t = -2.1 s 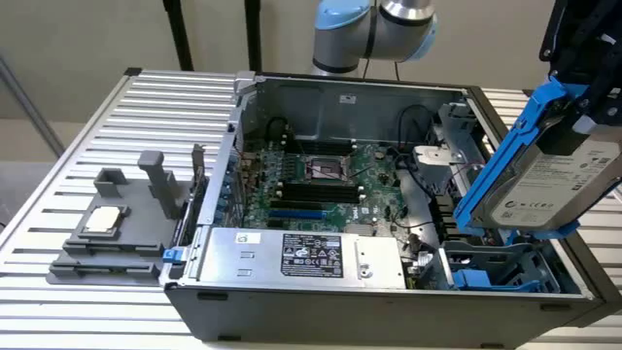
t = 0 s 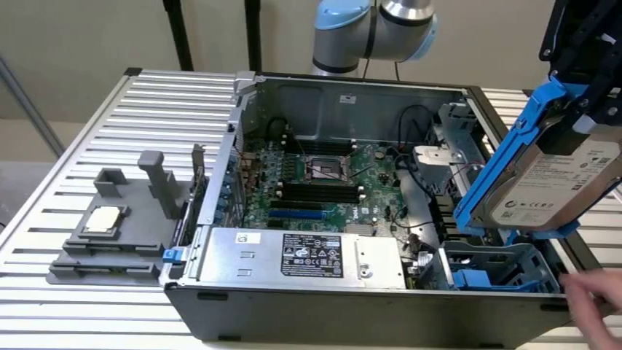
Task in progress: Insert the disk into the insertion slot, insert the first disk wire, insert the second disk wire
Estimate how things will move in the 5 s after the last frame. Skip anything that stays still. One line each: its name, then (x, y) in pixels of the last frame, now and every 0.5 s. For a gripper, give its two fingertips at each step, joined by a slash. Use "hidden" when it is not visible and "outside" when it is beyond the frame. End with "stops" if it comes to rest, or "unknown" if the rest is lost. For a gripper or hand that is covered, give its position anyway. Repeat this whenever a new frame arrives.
hard disk in blue caddy: (552, 167) (553, 169) (554, 170) (555, 171) (555, 175) (553, 182) (552, 190) (551, 198) (550, 204) (547, 207) (545, 210)
gripper: (538, 129)/(553, 148) (538, 129)/(553, 148) (538, 129)/(553, 148) (540, 130)/(555, 149) (540, 136)/(555, 156) (536, 144)/(550, 164) (536, 152)/(550, 172) (538, 162)/(552, 183) (536, 167)/(550, 188) (533, 172)/(546, 193) (530, 179)/(542, 201)

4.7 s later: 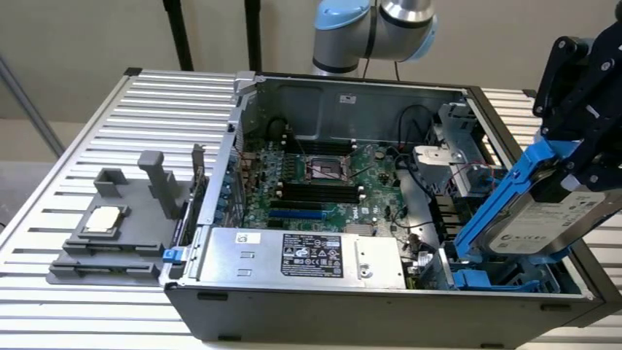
hard disk in blue caddy: (546, 209) (545, 211) (543, 213) (541, 215) (540, 217) (539, 218) (537, 219) (535, 220) stops
gripper: (532, 174)/(545, 195) (529, 182)/(541, 203) (527, 184)/(539, 205) (527, 185)/(539, 206) (526, 186)/(538, 207) (525, 186)/(537, 208) (522, 189)/(534, 210) (521, 190)/(533, 211) stops

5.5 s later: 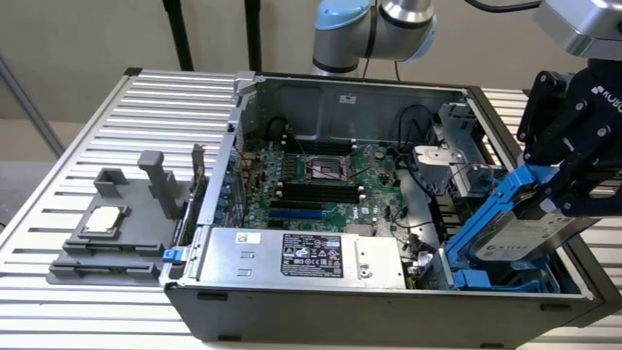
gripper: (515, 193)/(526, 214) (513, 193)/(523, 214) (510, 194)/(520, 215) (507, 196)/(517, 216) (507, 196)/(517, 217) (511, 191)/(521, 212) (514, 187)/(525, 208) (518, 186)/(530, 208) (524, 185)/(537, 207) (528, 185)/(541, 207) (530, 189)/(544, 211)

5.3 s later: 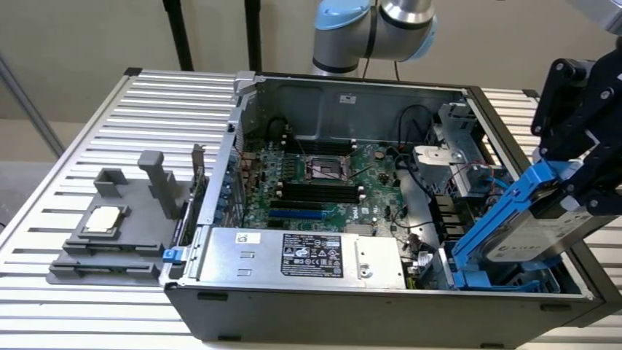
hard disk in blue caddy: (543, 220) (542, 222) (541, 223) (540, 223) (538, 224) (537, 224) (535, 225) (533, 225) (531, 225) (528, 227) (526, 228)
gripper: (530, 190)/(543, 212) (529, 191)/(542, 213) (527, 194)/(541, 216) (526, 195)/(539, 217) (525, 195)/(538, 216) (524, 195)/(537, 217) (522, 196)/(535, 218) (521, 196)/(533, 217) (519, 196)/(531, 217) (515, 198)/(527, 220) (512, 200)/(523, 221)

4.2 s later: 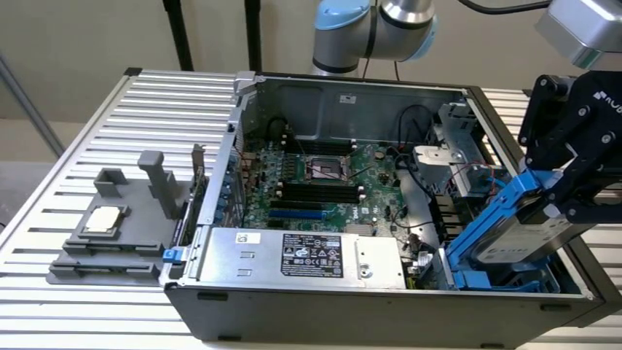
hard disk in blue caddy: (530, 226) (527, 227) (525, 229) (522, 230) (519, 235) (508, 248) (484, 270) (479, 274) stops
gripper: (517, 196)/(529, 218) (514, 199)/(525, 220) (511, 201)/(522, 222) (508, 203)/(519, 224) (506, 204)/(516, 225) (505, 201)/(518, 228) (506, 201)/(519, 228) (510, 201)/(524, 228) (510, 201)/(523, 227) stops

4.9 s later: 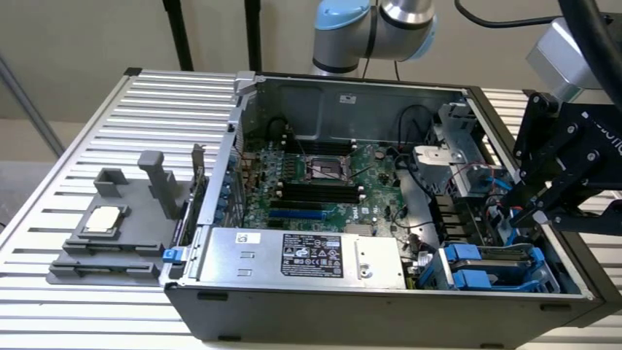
gripper: (511, 204)/(521, 223) (511, 204)/(521, 223) (525, 204)/(535, 222) (544, 203)/(555, 221) (555, 200)/(566, 217) (548, 198)/(558, 214) (543, 201)/(552, 218) (536, 205)/(546, 221) (526, 209)/(535, 225) (517, 213)/(526, 228) (510, 213)/(519, 228)

